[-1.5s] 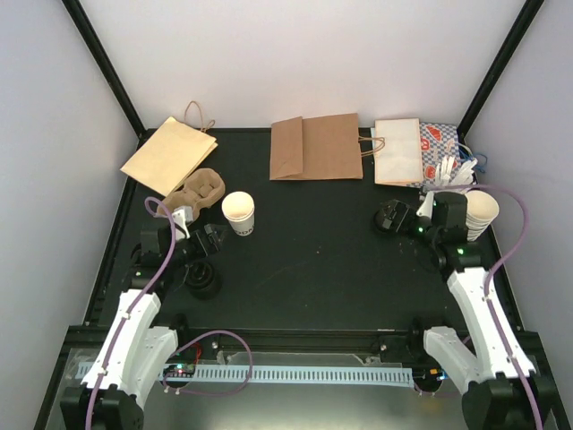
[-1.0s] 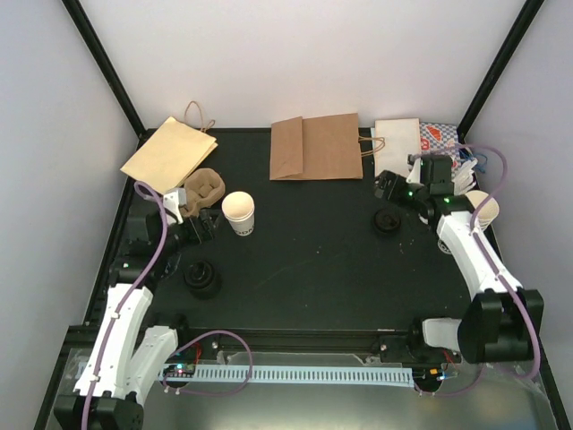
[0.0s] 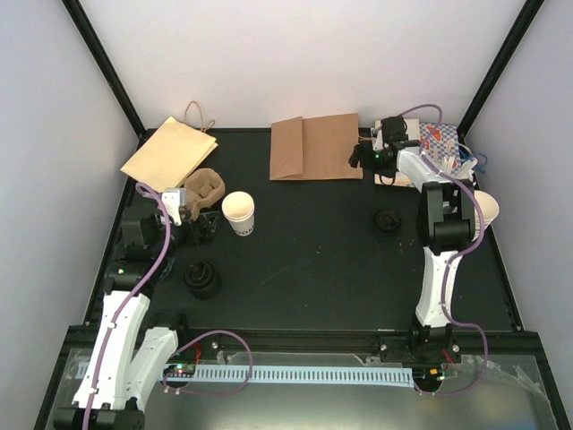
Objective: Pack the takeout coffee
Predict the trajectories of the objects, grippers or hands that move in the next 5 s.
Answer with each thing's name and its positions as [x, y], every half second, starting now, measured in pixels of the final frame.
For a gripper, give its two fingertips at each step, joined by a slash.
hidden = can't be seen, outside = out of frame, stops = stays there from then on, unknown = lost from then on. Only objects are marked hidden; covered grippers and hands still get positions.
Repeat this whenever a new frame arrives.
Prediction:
robot's right gripper: [351, 161]/[375, 169] [347, 161]/[371, 169] [346, 158]/[365, 166] [353, 165]/[353, 165] [351, 139]/[351, 139] [355, 142]/[355, 142] [353, 146]/[372, 148] [350, 156]/[366, 161] [345, 163]/[362, 169] [342, 162]/[358, 169] [340, 162]/[350, 168]

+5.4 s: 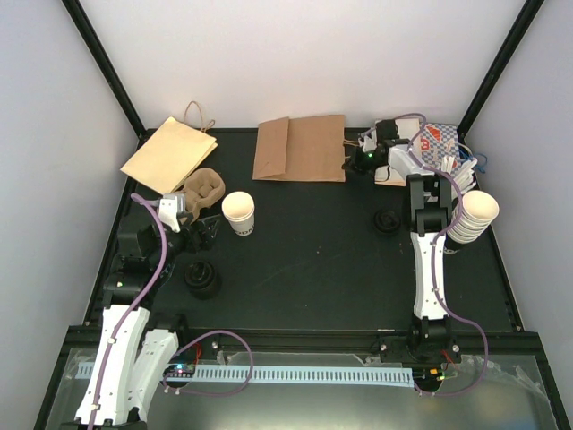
brown paper bag: [300, 149] [304, 160] [308, 171] [302, 194] [300, 202] [300, 202] [300, 202] [318, 186] [332, 178] [335, 188] [339, 203]
robot's left gripper: [192, 215]/[221, 218] [192, 215]/[221, 218] [194, 215]/[222, 218] [197, 215]/[224, 218] [200, 216]/[227, 219] [200, 216]/[227, 219] [201, 216]/[227, 220] [201, 216]/[227, 220] [221, 214]/[246, 221] [263, 208]/[291, 219] [286, 208]/[311, 214]
robot's right gripper: [344, 168]/[344, 168] [346, 169]/[346, 169] [350, 179]/[350, 179] [342, 204]/[343, 204] [340, 208]/[352, 212] [341, 210]/[352, 215] [337, 211]/[343, 214] [344, 192]/[344, 192] [345, 175]/[345, 175] [346, 194]/[346, 194] [350, 206]/[350, 206]

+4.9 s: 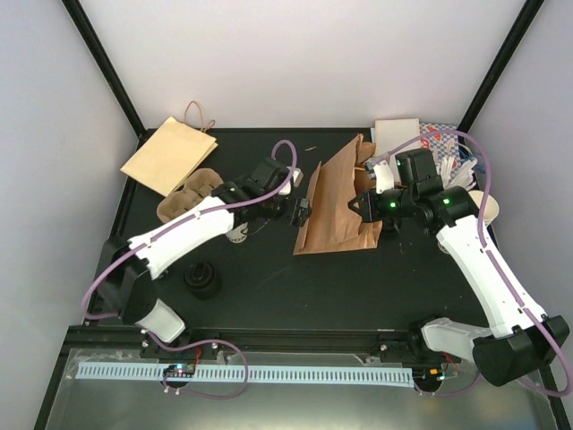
brown paper bag: [339, 202] [339, 206] [337, 207] [335, 204] [334, 200] [338, 201] [344, 204] [350, 208] [349, 209] [341, 220] [330, 229]
robot's left gripper: [283, 206]/[310, 213] [298, 211]/[310, 213] [303, 213]/[303, 213] [278, 210]/[278, 210] [274, 207]/[274, 207] [276, 208]/[276, 208] [265, 212]/[275, 210] [267, 215]/[281, 217] [274, 223]/[290, 229] [273, 214]/[296, 226] [270, 215]/[295, 227]
robot's right gripper: [349, 205]/[349, 205] [350, 209]/[350, 209] [353, 210]/[353, 210] [363, 211]/[363, 211] [370, 205]/[370, 205] [376, 204]/[376, 204] [374, 201]/[374, 201] [368, 192]/[368, 192] [359, 197]/[359, 197] [347, 205]/[347, 205] [338, 212]/[339, 212]

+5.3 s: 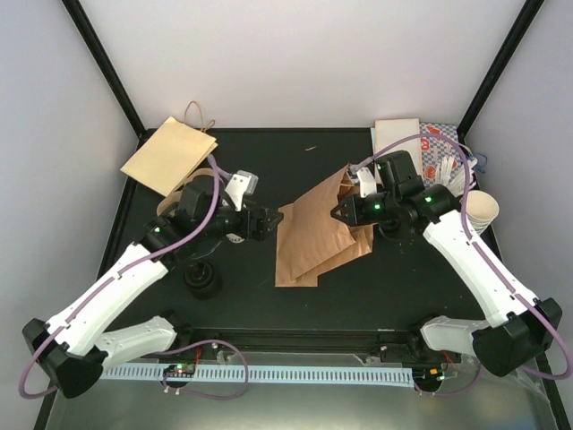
brown paper bag: [324, 230] [313, 231] [310, 230] [304, 227] [302, 227] [302, 229] [301, 229] [301, 229] [298, 230] [290, 222] [295, 209]
robot's left gripper: [254, 206]/[282, 216] [260, 209]/[286, 221] [277, 222]/[301, 239] [280, 225]/[305, 246] [281, 229]/[307, 251] [285, 231]/[314, 249] [289, 227]/[320, 244] [297, 220]/[331, 233] [290, 205]/[317, 212] [293, 202]/[293, 202] [281, 192]/[281, 192]
robot's right gripper: [332, 214]/[335, 214] [316, 210]/[328, 209] [309, 204]/[322, 204] [302, 201]/[315, 201] [299, 197]/[314, 198] [297, 197]/[311, 199] [297, 195]/[310, 197] [298, 186]/[310, 190] [297, 186]/[309, 191] [305, 184]/[319, 188] [339, 183]/[363, 182]

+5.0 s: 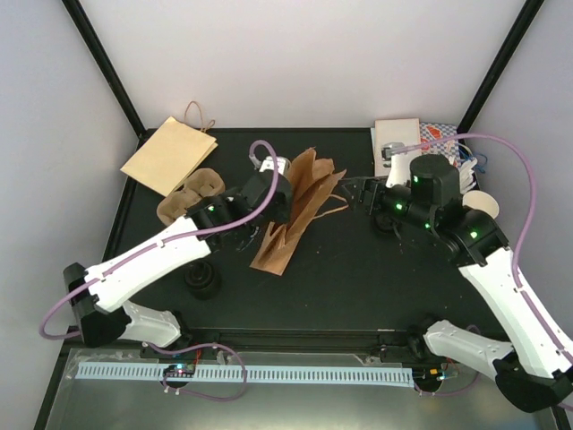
robot's left gripper: [280, 192]/[281, 192] [260, 186]/[261, 186] [261, 189]/[261, 189] [270, 190]/[270, 190] stops
robot's right gripper: [339, 183]/[363, 182] [364, 199]/[394, 200] [325, 243]/[338, 244] [311, 236]/[315, 237] [315, 238]/[321, 240] [317, 240]/[324, 242] [316, 241]/[322, 242] [324, 239]/[331, 241] [324, 246]/[331, 247] [320, 242]/[325, 244] [319, 241]/[324, 243]

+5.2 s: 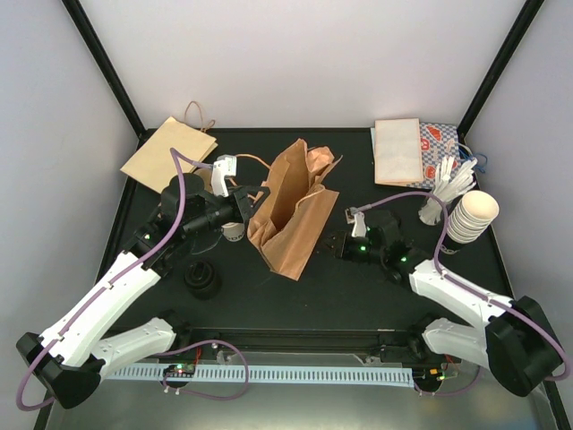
robot's left gripper: [267, 190]/[267, 190] [267, 190]/[267, 190] [264, 189]/[265, 189] [262, 188]/[263, 188] [262, 189]/[263, 189] [263, 190]/[263, 190] [263, 190]/[263, 190] [262, 190]/[262, 190] [250, 187]/[250, 187] [236, 186]/[236, 186] [223, 186]/[223, 186]
robot's right gripper: [318, 242]/[323, 244] [316, 240]/[319, 242] [318, 240]/[318, 240] [317, 238]/[322, 240] [313, 238]/[320, 240] [312, 237]/[317, 239] [313, 236]/[315, 237] [313, 237]/[314, 237] [319, 238]/[319, 238] [335, 238]/[335, 238] [341, 241]/[341, 241]

